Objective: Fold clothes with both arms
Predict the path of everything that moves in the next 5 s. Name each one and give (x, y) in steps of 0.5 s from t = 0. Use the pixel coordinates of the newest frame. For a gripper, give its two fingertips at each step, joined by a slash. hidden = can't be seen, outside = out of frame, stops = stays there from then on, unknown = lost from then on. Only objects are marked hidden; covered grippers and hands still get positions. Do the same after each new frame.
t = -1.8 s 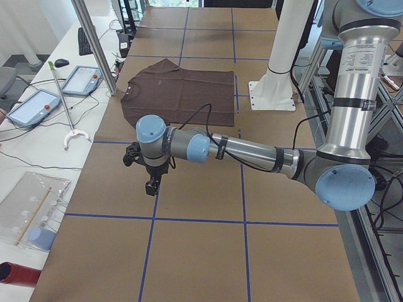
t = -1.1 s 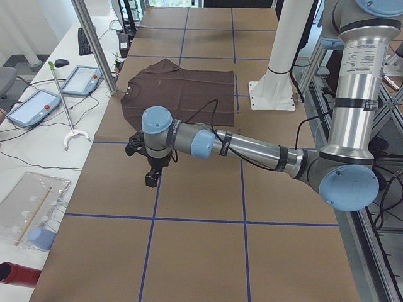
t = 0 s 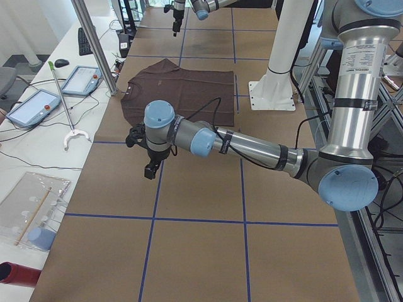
robot's left gripper: (153, 177)/(164, 159) (153, 177)/(164, 159) (153, 176)/(164, 158) (154, 174)/(165, 156) (154, 174)/(165, 156) (155, 174)/(165, 155) (155, 172)/(166, 154) (156, 172)/(166, 153) (156, 172)/(166, 153) (156, 171)/(166, 153) (158, 165)/(168, 146)
robot's right gripper: (176, 37)/(179, 33) (167, 54)/(171, 50) (162, 59)/(166, 55) (162, 61)/(165, 58) (164, 61)/(166, 58) (165, 62)/(167, 59) (166, 61)/(166, 61) (165, 61)/(166, 61) (163, 61)/(163, 60) (160, 65)/(160, 65) (157, 71)/(157, 71)

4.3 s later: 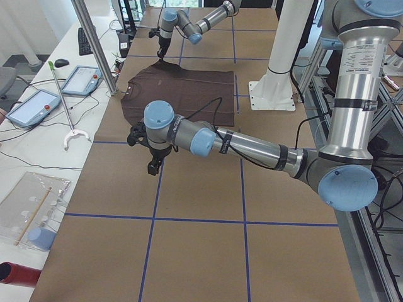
robot's left gripper: (156, 172)/(166, 153) (157, 167)/(167, 148) (159, 161)/(168, 143) (153, 147)/(160, 130) (148, 138)/(152, 123) (146, 138)/(148, 124) (144, 138)/(146, 125) (144, 138)/(145, 129) stops
robot's right gripper: (161, 63)/(161, 63) (157, 68)/(157, 68) (157, 77)/(159, 74) (158, 69)/(163, 65) (168, 42)/(173, 41) (178, 27)/(183, 27) (180, 25)/(185, 25) stops

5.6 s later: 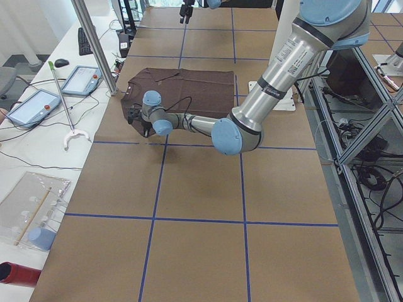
robot's left gripper: (146, 135)/(146, 135) (146, 116)/(146, 116) (157, 103)/(157, 103) (166, 93)/(165, 85) (178, 91)/(177, 81) (181, 92)/(179, 81) (180, 92)/(179, 81) (180, 93)/(179, 82) (180, 93)/(179, 83) (180, 93)/(179, 82) (196, 101)/(193, 89)
robot's right gripper: (182, 25)/(186, 25) (182, 24)/(186, 25) (183, 24)/(187, 25) (185, 29)/(190, 29) (206, 54)/(212, 52) (229, 68)/(235, 64) (230, 74)/(235, 70) (228, 75)/(233, 71) (228, 75)/(232, 72) (229, 73)/(229, 73) (228, 69)/(228, 69)

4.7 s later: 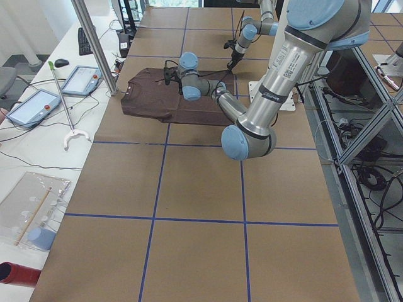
dark brown t-shirt: (177, 94) (177, 94) (177, 94) (177, 94) (177, 94) (177, 94) (177, 94) (181, 93) (185, 92) (188, 91) (182, 90)
robot's left gripper: (182, 93)/(180, 82) (209, 111)/(206, 100) (219, 122)/(215, 112) (226, 124)/(223, 115) (229, 126)/(225, 117) (231, 127)/(227, 119) (232, 126)/(230, 122) (233, 119)/(233, 119) (238, 106)/(237, 106) (240, 101)/(240, 101) (207, 101)/(207, 101)
robot's right gripper: (228, 72)/(228, 72) (227, 67)/(227, 67) (225, 65)/(226, 65) (225, 65)/(225, 65) (225, 65)/(225, 65) (225, 65)/(225, 65) (225, 65)/(225, 65) (224, 64)/(224, 64) (231, 58)/(231, 58) (235, 53)/(235, 53) (208, 55)/(208, 55)

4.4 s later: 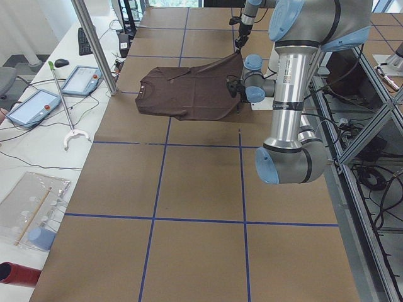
dark brown t-shirt: (188, 91) (183, 90) (178, 90) (173, 90) (170, 90) stops
robot's left gripper: (241, 101)/(241, 101) (211, 101)/(211, 101) (175, 104)/(175, 104) (158, 105)/(157, 105) (149, 109)/(149, 109) (147, 112)/(147, 108) (147, 106)/(147, 101) (150, 100)/(150, 95) stops
robot's right gripper: (236, 53)/(236, 53) (211, 55)/(212, 55) (186, 55)/(186, 55) (166, 60)/(166, 60) (160, 61)/(160, 60) (158, 62)/(159, 61) (158, 63)/(163, 61) (173, 63)/(180, 61) (185, 65)/(192, 64) (191, 69)/(197, 67) (195, 67)/(196, 67)

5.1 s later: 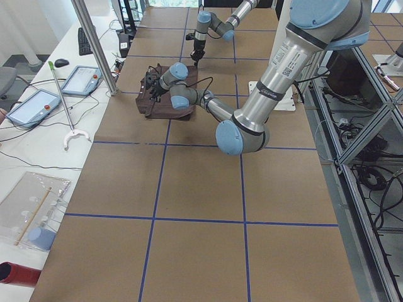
dark brown t-shirt: (168, 91) (169, 90) (171, 90) (190, 84) (199, 82) (203, 82) (207, 82) stops
robot's left gripper: (150, 99)/(151, 94) (150, 99)/(150, 94) (150, 99)/(150, 93) (150, 97)/(150, 92) (158, 92)/(158, 87) (174, 87)/(174, 81) (188, 88)/(187, 81) (197, 98)/(195, 91) (203, 108)/(201, 101) (204, 111)/(202, 105) (200, 110)/(200, 109)
robot's right gripper: (196, 67)/(196, 67) (198, 65)/(198, 65) (201, 61)/(201, 61) (222, 53)/(222, 53) (247, 57)/(247, 57) (255, 60)/(256, 59) (246, 60)/(250, 57) (213, 47)/(221, 46) (204, 47)/(211, 46) stops

